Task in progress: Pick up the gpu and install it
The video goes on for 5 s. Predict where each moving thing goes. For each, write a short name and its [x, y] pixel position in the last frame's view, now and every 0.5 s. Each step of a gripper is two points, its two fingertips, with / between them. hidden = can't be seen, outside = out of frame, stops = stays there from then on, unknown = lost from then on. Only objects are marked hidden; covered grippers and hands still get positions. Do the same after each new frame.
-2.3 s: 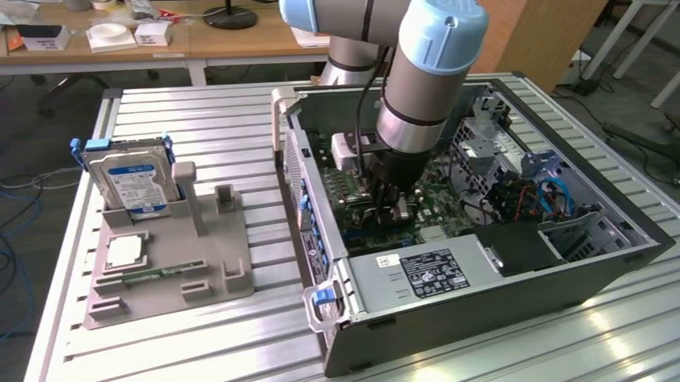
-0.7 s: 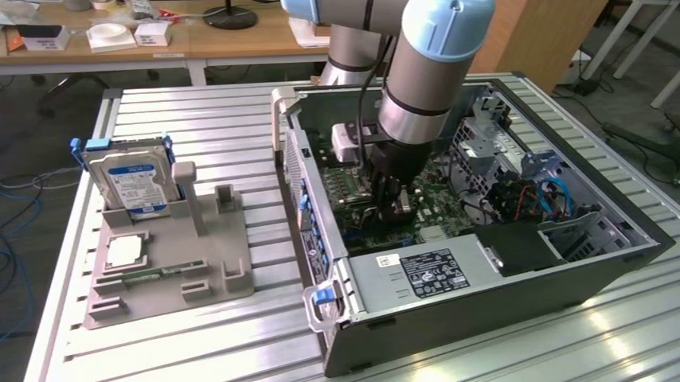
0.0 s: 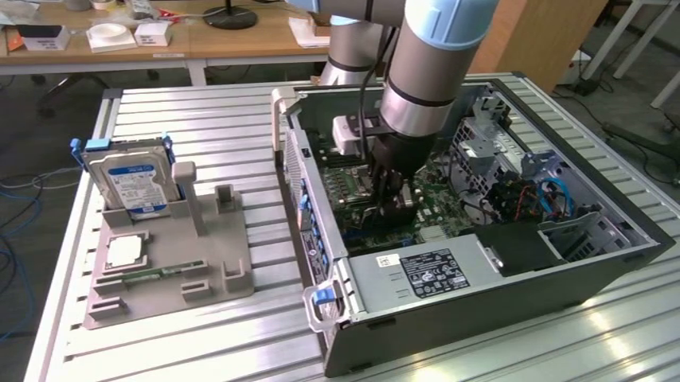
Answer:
gripper: [376, 207]/[380, 219] [377, 203]/[381, 216] [378, 200]/[382, 212] [379, 196]/[383, 208] [379, 193]/[384, 205] [381, 196]/[383, 202] [381, 199]/[381, 199] [374, 200]/[374, 200] [366, 200]/[366, 200] [358, 200]/[358, 200] [350, 199]/[350, 199]

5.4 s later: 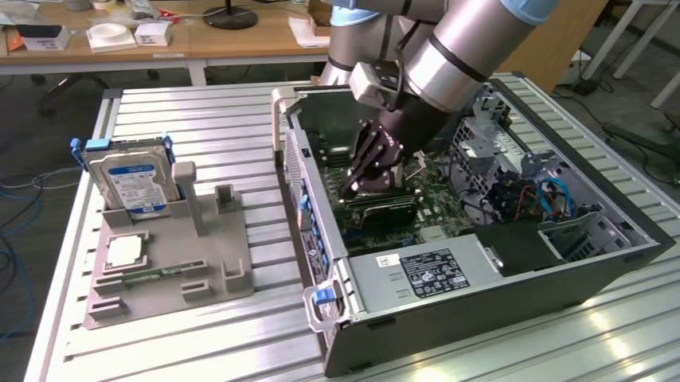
gripper: [343, 198]/[343, 198] [342, 197]/[342, 197] [338, 196]/[338, 196] [336, 200]/[336, 200] [334, 199]/[334, 199] [332, 200]/[332, 200] [331, 202]/[331, 202] [330, 203]/[330, 203] [329, 204]/[329, 204] stops

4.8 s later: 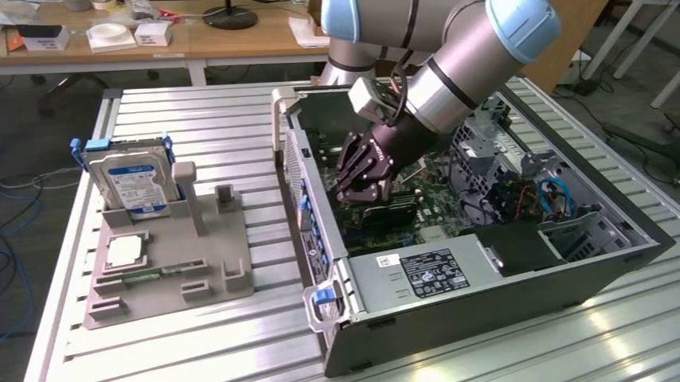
gripper: [328, 208]/[328, 208] [334, 208]/[334, 208] [337, 207]/[337, 207] [342, 209]/[342, 209] [350, 210]/[350, 210] [358, 211]/[358, 211] stops

